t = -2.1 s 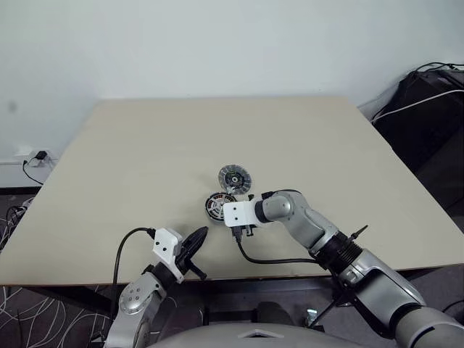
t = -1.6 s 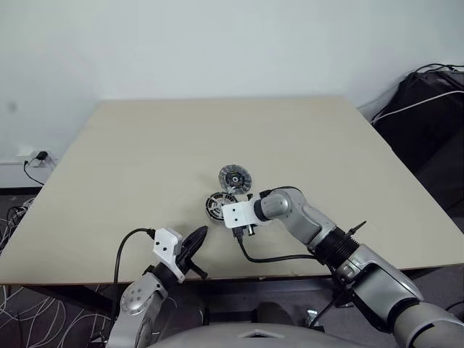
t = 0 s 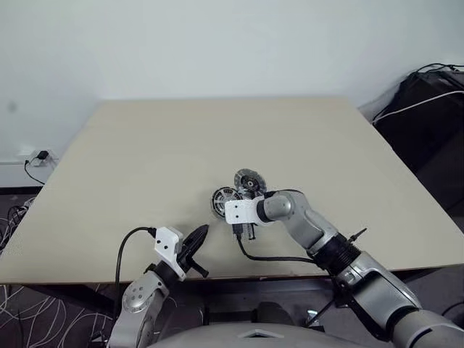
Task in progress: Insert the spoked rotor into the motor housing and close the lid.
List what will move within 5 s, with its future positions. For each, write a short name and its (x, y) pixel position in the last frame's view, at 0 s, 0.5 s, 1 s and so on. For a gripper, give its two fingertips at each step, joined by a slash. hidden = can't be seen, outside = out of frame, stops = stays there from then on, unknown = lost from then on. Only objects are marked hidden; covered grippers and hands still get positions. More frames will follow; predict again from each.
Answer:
round gray motor housing: (227, 204) (256, 205) (254, 213) (233, 208) (227, 208) stops
gray hinged housing lid: (250, 183) (281, 198) (280, 207) (266, 202) (254, 196) (249, 199) stops
left gripper: (207, 225)/(209, 226) (209, 224)/(211, 225) (210, 225)/(212, 226) (210, 228)/(212, 229) (211, 230)/(213, 231) (212, 231)/(215, 232) (216, 220)/(218, 222) (221, 207)/(223, 209) (225, 194)/(227, 196) (230, 201)/(231, 203) (229, 199)/(231, 201)
right gripper: (227, 216)/(231, 198) (247, 215)/(254, 189) (245, 220)/(253, 196) (225, 217)/(232, 197) (215, 211)/(229, 191) (186, 205)/(212, 178) (200, 202)/(220, 182) (220, 202)/(231, 190) (239, 202)/(242, 198) stops

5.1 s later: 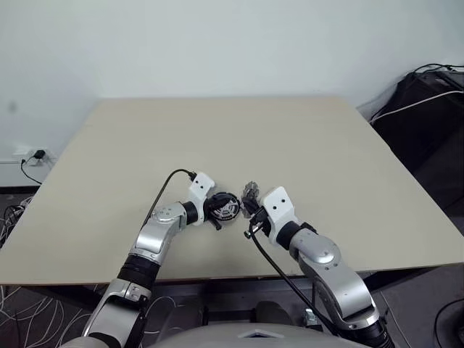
gray hinged housing lid: (249, 199) (249, 200) (248, 200) (251, 201) (251, 201) (244, 199) (232, 202) (221, 205) stops
left gripper: (229, 198)/(231, 200) (226, 202)/(228, 204) (224, 203)/(226, 205) (217, 196)/(219, 198) (208, 213)/(210, 215) (203, 228)/(205, 230) (202, 226)/(204, 228) stops
right gripper: (241, 199)/(244, 196) (242, 199)/(244, 196) (242, 199)/(244, 196) (253, 194)/(255, 191) (278, 198)/(281, 195) (247, 196)/(249, 194) (228, 202)/(235, 195) (208, 207)/(221, 196) (209, 209)/(222, 195) (209, 215)/(225, 193) (211, 212)/(228, 193)

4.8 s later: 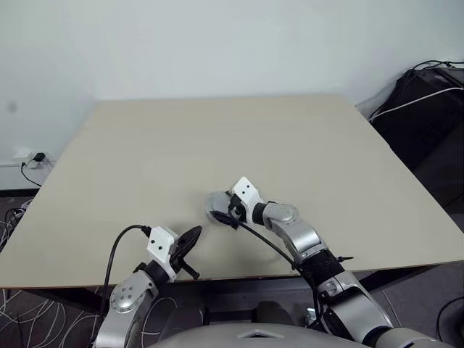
round gray motor housing: (222, 210) (223, 210) (223, 210) (225, 210) (226, 210) (228, 211) (229, 212) (229, 212) (230, 213) stops
gray hinged housing lid: (222, 205) (223, 205) (223, 205) (225, 206) (226, 206) (228, 207) (229, 207) (229, 208) (230, 208) (231, 209) (233, 211)
left gripper: (200, 226)/(202, 228) (200, 225)/(202, 227) (200, 225)/(202, 227) (200, 227)/(202, 228) (197, 222)/(199, 224) (185, 200)/(187, 202) (198, 202)/(199, 204) (210, 204)/(211, 206) (218, 205)/(218, 207) stops
right gripper: (210, 212)/(227, 192) (213, 212)/(228, 194) (213, 211)/(230, 194) (215, 211)/(232, 194) (217, 212)/(234, 194) (218, 213)/(234, 195) (219, 213)/(235, 195) (219, 214)/(235, 196) (220, 215)/(237, 196) (224, 219)/(244, 199) (238, 209)/(260, 200)

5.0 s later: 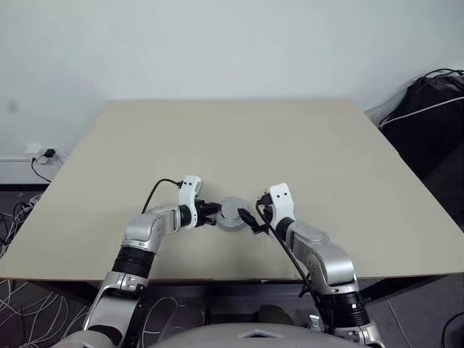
round gray motor housing: (233, 215) (233, 215) (232, 215) (231, 215) (228, 215) (227, 212) (226, 210) (227, 209) (234, 204) (226, 194) (213, 194)
gray hinged housing lid: (233, 211) (233, 211) (232, 211) (231, 211) (228, 210) (227, 207) (226, 206) (227, 205) (234, 200) (226, 189) (212, 189)
left gripper: (221, 205)/(221, 207) (221, 205)/(221, 207) (221, 205)/(221, 207) (220, 205)/(220, 207) (217, 205)/(217, 207) (214, 204)/(214, 207) (212, 204)/(212, 207) (210, 205)/(210, 207) (196, 202)/(196, 204) (192, 211)/(194, 217) (196, 209)/(200, 222)
right gripper: (238, 209)/(260, 200) (240, 217)/(247, 218) (242, 213)/(249, 221) (233, 211)/(244, 221) (228, 208)/(239, 222) (228, 202)/(239, 219) (233, 208)/(238, 217) (234, 207)/(239, 216) (243, 202)/(246, 211) (238, 191)/(242, 202) (225, 191)/(230, 202)

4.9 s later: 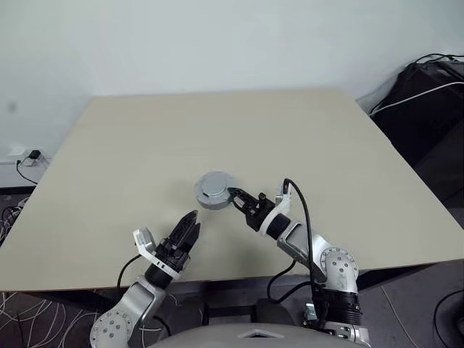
round gray motor housing: (215, 191) (202, 204) (199, 209) (197, 212) (188, 208) (172, 196) (163, 185) (168, 178) (171, 175) (168, 181) (167, 185)
gray hinged housing lid: (215, 186) (201, 199) (198, 205) (196, 208) (188, 204) (172, 193) (163, 182) (168, 174) (171, 172) (168, 178) (167, 181)
left gripper: (196, 210)/(200, 223) (195, 205)/(201, 220) (194, 205)/(198, 221) (193, 204)/(196, 221) (184, 200)/(187, 215) (170, 189)/(172, 203) (163, 177)/(165, 190) (168, 169)/(169, 182) (173, 166)/(173, 178) (171, 173)/(168, 184) (172, 198)/(160, 208)
right gripper: (228, 189)/(233, 200) (215, 199)/(220, 210) (213, 204)/(218, 215) (211, 207)/(217, 218) (218, 195)/(224, 205) (229, 209)/(246, 200) (235, 224)/(259, 203) (237, 227)/(261, 208) (238, 228)/(261, 210) (236, 229)/(259, 211) (233, 228)/(256, 209)

